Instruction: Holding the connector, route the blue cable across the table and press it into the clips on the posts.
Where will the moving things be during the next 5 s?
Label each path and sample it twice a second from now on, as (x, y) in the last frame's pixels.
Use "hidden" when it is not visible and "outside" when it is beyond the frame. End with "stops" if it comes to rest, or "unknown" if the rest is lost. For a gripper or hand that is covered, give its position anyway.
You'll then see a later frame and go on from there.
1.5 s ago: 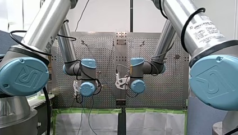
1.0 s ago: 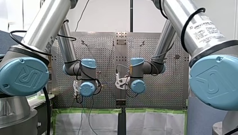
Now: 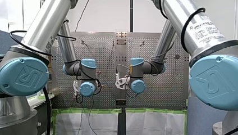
blue cable with connector: (92, 103) (92, 103) (92, 103) (92, 103) (92, 104) (92, 104) (91, 104) (89, 102) (87, 97) (86, 93) (83, 90)
robot's left gripper: (97, 82) (97, 82) (97, 82) (97, 82) (97, 85) (97, 85) (97, 85) (91, 85) (89, 76) (86, 66) (83, 58)
robot's right gripper: (127, 80) (127, 80) (127, 80) (127, 80) (127, 80) (126, 81) (125, 88) (124, 87) (119, 71) (114, 60) (111, 59)

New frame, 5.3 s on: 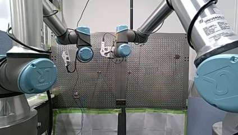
blue cable with connector: (81, 88) (80, 87) (80, 86) (79, 85) (78, 84) (77, 82) (76, 81) (76, 82) stops
robot's left gripper: (81, 53) (81, 45) (78, 43) (77, 45) (76, 43) (75, 41) (74, 42) (74, 43) (76, 46) (74, 48) (74, 49)
robot's right gripper: (108, 55) (107, 50) (103, 53) (102, 48) (100, 47) (97, 43) (97, 35) (97, 36) (99, 41) (101, 42) (102, 43)

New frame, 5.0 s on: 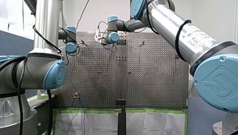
blue cable with connector: (77, 83) (79, 82) (80, 82) (80, 81) (80, 81) (80, 81) (80, 82) (80, 82) (81, 83) (81, 84) (82, 85)
robot's left gripper: (74, 49) (74, 48) (75, 48) (79, 42) (85, 42) (89, 41) (91, 43) (91, 45) (90, 46) (88, 51) (88, 62)
robot's right gripper: (102, 43) (103, 44) (103, 44) (103, 44) (103, 44) (103, 44) (103, 44) (103, 45) (103, 45) (103, 48) (104, 56)

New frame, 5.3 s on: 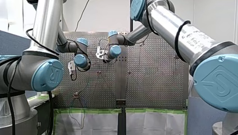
robot's left gripper: (88, 66) (90, 70) (92, 72) (93, 72) (92, 71) (92, 74) (91, 75) (90, 76) (91, 73) (95, 69) (102, 69)
robot's right gripper: (104, 61) (107, 69) (109, 72) (109, 70) (112, 71) (114, 74) (117, 72) (116, 73) (116, 73) (116, 72) (118, 70)

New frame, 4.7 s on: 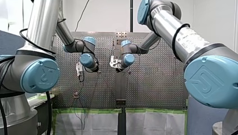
blue cable with connector: (85, 84) (86, 84) (86, 84) (86, 84) (86, 84) (87, 82) (87, 81) (87, 77) (88, 73) (89, 69) (89, 69)
robot's left gripper: (97, 68) (106, 69) (108, 72) (109, 74) (109, 75) (109, 72) (107, 68) (107, 60) (106, 50) (106, 36) (107, 43)
robot's right gripper: (117, 70) (119, 69) (120, 69) (120, 69) (120, 68) (120, 68) (121, 58) (123, 50) (122, 38) (123, 35) (124, 39)

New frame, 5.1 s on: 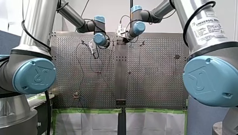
blue cable with connector: (90, 69) (90, 70) (90, 70) (91, 69) (92, 69) (92, 69) (93, 69) stops
robot's left gripper: (107, 43) (107, 45) (106, 46) (106, 42) (107, 45) (106, 45) (107, 47) (107, 45) (111, 37) (120, 36) (122, 39)
robot's right gripper: (124, 41) (125, 43) (124, 43) (125, 41) (128, 42) (132, 41) (133, 42) (134, 42) stops

